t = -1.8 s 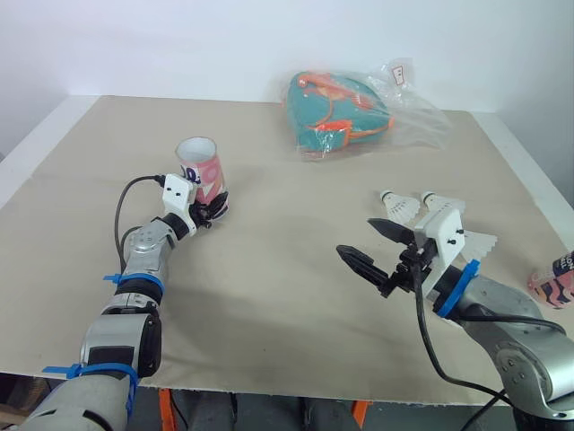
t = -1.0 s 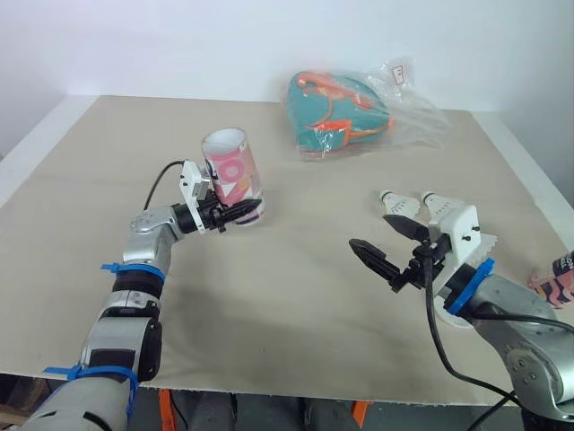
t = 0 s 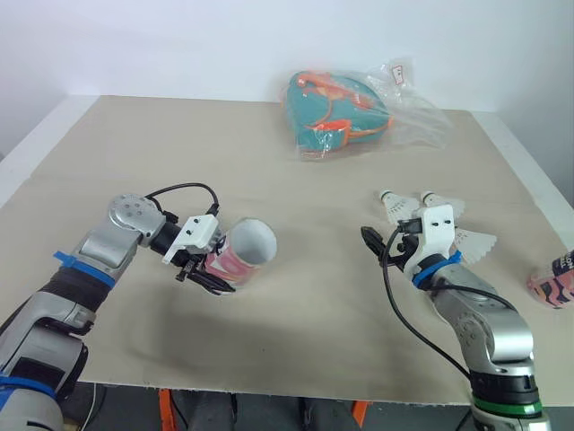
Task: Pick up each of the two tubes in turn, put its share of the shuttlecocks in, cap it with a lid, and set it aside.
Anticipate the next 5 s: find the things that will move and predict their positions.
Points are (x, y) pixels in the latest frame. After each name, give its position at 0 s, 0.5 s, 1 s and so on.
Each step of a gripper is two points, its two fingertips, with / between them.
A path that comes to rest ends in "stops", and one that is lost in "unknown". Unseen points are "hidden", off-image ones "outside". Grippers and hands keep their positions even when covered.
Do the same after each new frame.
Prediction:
pink patterned tube: (239, 257) (239, 265) (240, 269) (242, 268) (245, 266) (249, 264) (255, 265) stops
white shuttlecock: (399, 206) (397, 204) (391, 203) (359, 213) (312, 227) (271, 241) (263, 251) stops
white shuttlecock: (472, 242) (470, 241) (471, 241) hidden hidden hidden hidden hidden (485, 247) (465, 225) (440, 198)
white shuttlecock: (443, 207) (441, 205) (442, 206) hidden hidden hidden (461, 217) stops
round white plastic lid: (457, 307) (455, 305) (455, 306) (458, 308) (461, 309) (465, 312) (472, 319) (471, 317) stops
left gripper: (236, 290)/(246, 257) (234, 300)/(244, 266) (234, 305)/(245, 271) (237, 304)/(247, 270) (241, 301)/(251, 268) (245, 299)/(255, 266) (249, 301)/(260, 267) stops
right gripper: (361, 228)/(395, 218) (364, 220)/(395, 209) (372, 213)/(391, 205) (354, 223)/(361, 213) (315, 244)/(317, 228) (302, 254)/(301, 233) (382, 229)/(393, 211) (422, 243)/(437, 231) (463, 257)/(482, 252) (454, 240)/(470, 237) (433, 216)/(444, 213)

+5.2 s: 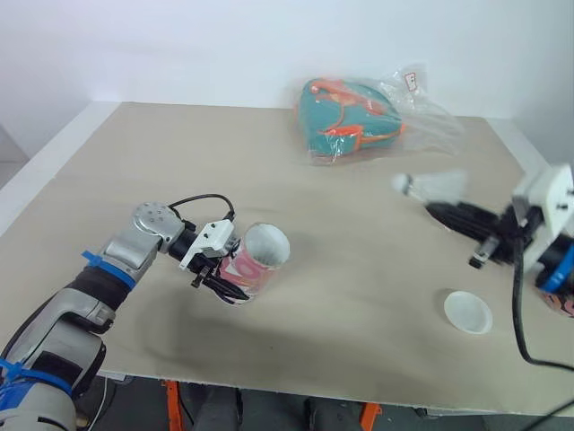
pink patterned tube: (255, 263) (255, 263) (255, 263) (255, 263) (255, 263) (254, 263) (253, 263) (252, 263) (254, 262) (269, 256) (286, 249)
white shuttlecock: (430, 187) (310, 216) (273, 243) (264, 249) (264, 249) (263, 249) (262, 249) (262, 249) (263, 249) hidden hidden
white shuttlecock: (458, 215) hidden hidden hidden (458, 215) (433, 209) (407, 203) (382, 198) (312, 227) (296, 232) (293, 230)
left gripper: (249, 298)/(259, 265) (251, 298)/(261, 265) (252, 298)/(261, 265) (251, 298)/(261, 265) (250, 299)/(260, 266) (250, 299)/(260, 266) (250, 299)/(260, 266) (249, 299)/(259, 266) (252, 298)/(261, 264) (269, 291)/(276, 258) (291, 284)/(294, 251)
right gripper: (425, 207)/(433, 203) (317, 236)/(323, 228) (307, 244)/(309, 220) (364, 236)/(372, 214) (450, 233)/(470, 230) (425, 225)/(440, 222) (400, 217)/(411, 214) (375, 209)/(381, 206) (315, 244)/(319, 236) (307, 244)/(307, 222) (312, 236)/(308, 198)

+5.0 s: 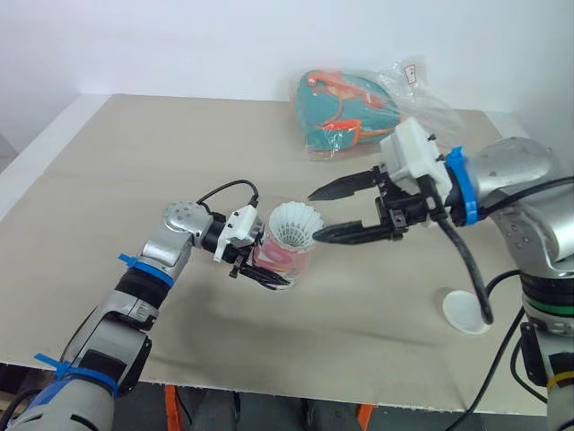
pink patterned tube: (286, 249) (304, 264) (309, 266) (311, 264) stops
white shuttlecock: (293, 230) (310, 247) hidden hidden hidden (319, 243) stops
round white plastic lid: (467, 312) (467, 312) (473, 317) (473, 317) (473, 317) (471, 315) (468, 311) (459, 308) (423, 274) (371, 230) (334, 236)
left gripper: (291, 284)/(294, 251) (309, 301)/(312, 267) (314, 301)/(317, 268) (317, 299)/(319, 266) (319, 298)/(321, 265) stops
right gripper: (312, 236)/(308, 198) (310, 238)/(309, 233) (302, 256)/(300, 251) (330, 244)/(327, 236) (357, 232)/(355, 222) (395, 247)/(395, 231) (449, 301)/(454, 276) (452, 302)/(457, 284) (414, 253)/(416, 247) (358, 207)/(356, 200) (317, 218)/(314, 212)

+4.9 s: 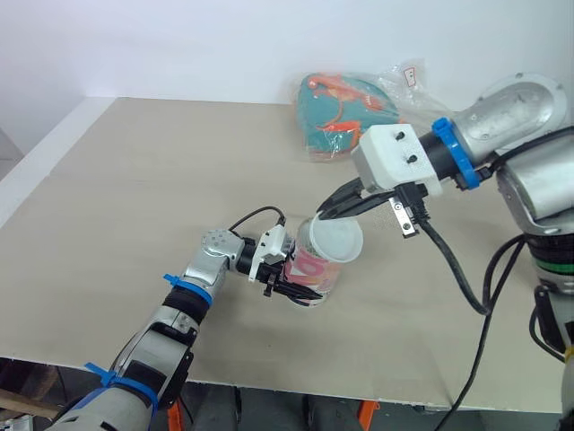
round white plastic lid: (336, 236) (326, 235) (325, 230) (325, 236) (320, 233) (324, 242) stops
right gripper: (319, 218)/(317, 212) (309, 218)/(306, 212) (309, 213)/(307, 207) (307, 221)/(305, 215) (301, 217)/(299, 211) (303, 230)/(300, 224) (302, 227)/(300, 221) (302, 224)/(299, 218) (306, 225)/(304, 219) (308, 228)/(305, 222) (308, 233)/(302, 222)

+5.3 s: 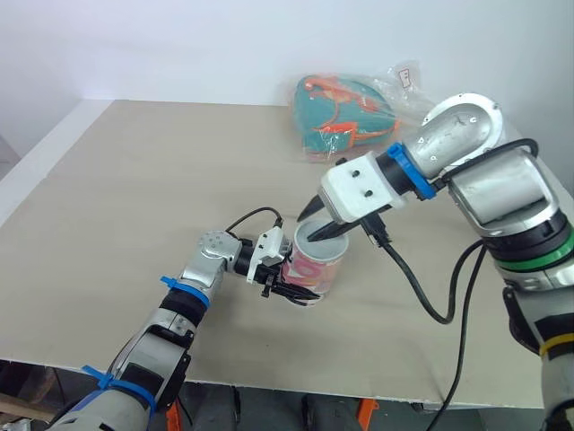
pink patterned tube: (314, 262) (313, 261) (313, 260) (312, 260) (311, 260) (308, 260) (305, 260) (303, 260) stops
round white plastic lid: (322, 240) (321, 237) (321, 234) (319, 234) (317, 234) (314, 235) (310, 237) (307, 237) (306, 238) (307, 238) (302, 238)
left gripper: (320, 297)/(321, 264) (321, 296)/(321, 262) (321, 294)/(321, 261) (320, 293)/(320, 260) (319, 292)/(319, 260) (305, 294)/(304, 260) (287, 296)/(286, 260) (265, 294)/(265, 257) (245, 289)/(247, 250) (243, 285)/(245, 241) (250, 282)/(251, 237)
right gripper: (308, 240)/(297, 221) (314, 229)/(303, 206) (318, 222)/(308, 198) (315, 231)/(308, 216) (312, 241)/(308, 234) (324, 256)/(324, 235) (340, 274)/(345, 233) (335, 284)/(343, 239) (316, 288)/(328, 247) (301, 289)/(315, 248) (288, 284)/(305, 252)

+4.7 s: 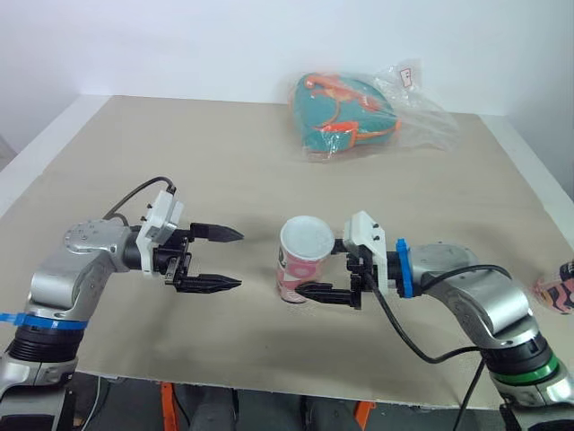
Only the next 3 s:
pink patterned tube: (304, 260) (318, 252) (413, 208) (518, 233) (533, 239) (527, 240) (522, 240)
round white plastic lid: (308, 238) (322, 228) (427, 180) (542, 203) (572, 208) (567, 212) (561, 215)
left gripper: (242, 283)/(244, 237) (261, 277)/(262, 232) (303, 255)/(304, 208) (321, 260)/(322, 215) (323, 255)/(321, 213) stops
right gripper: (295, 289)/(310, 249) (302, 271)/(322, 244) (388, 219)/(414, 199) (490, 234)/(522, 223) (500, 243)/(535, 235) (484, 266)/(520, 261) (469, 288)/(505, 286)

